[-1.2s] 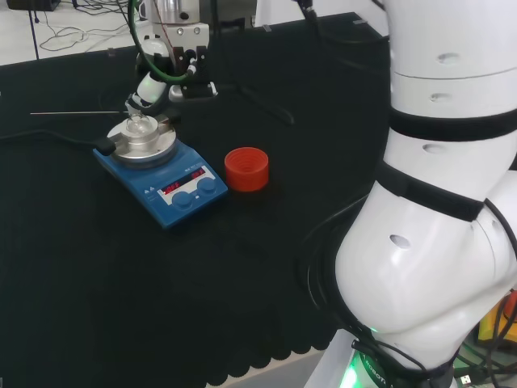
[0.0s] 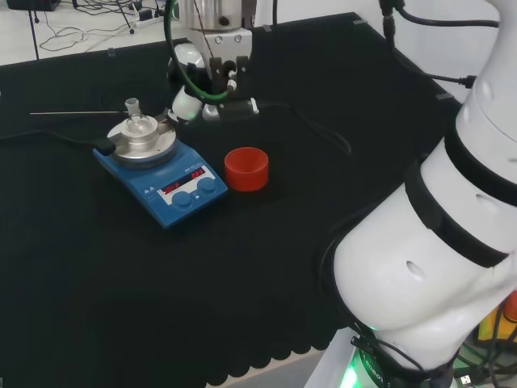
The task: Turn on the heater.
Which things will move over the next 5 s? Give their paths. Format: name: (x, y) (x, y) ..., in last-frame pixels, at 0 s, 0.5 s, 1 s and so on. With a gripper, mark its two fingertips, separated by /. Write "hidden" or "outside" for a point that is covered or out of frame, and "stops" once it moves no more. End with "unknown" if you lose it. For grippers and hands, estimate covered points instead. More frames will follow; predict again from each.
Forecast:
robot gripper: (174, 120)/(177, 89) (192, 146)/(192, 116) (199, 165)/(192, 137) (206, 175)/(193, 149) (213, 178)/(194, 155) (215, 183)/(192, 159) (214, 191)/(188, 162) (213, 198)/(184, 166) (214, 205)/(183, 174) (215, 212)/(183, 184) (214, 213)/(183, 187)

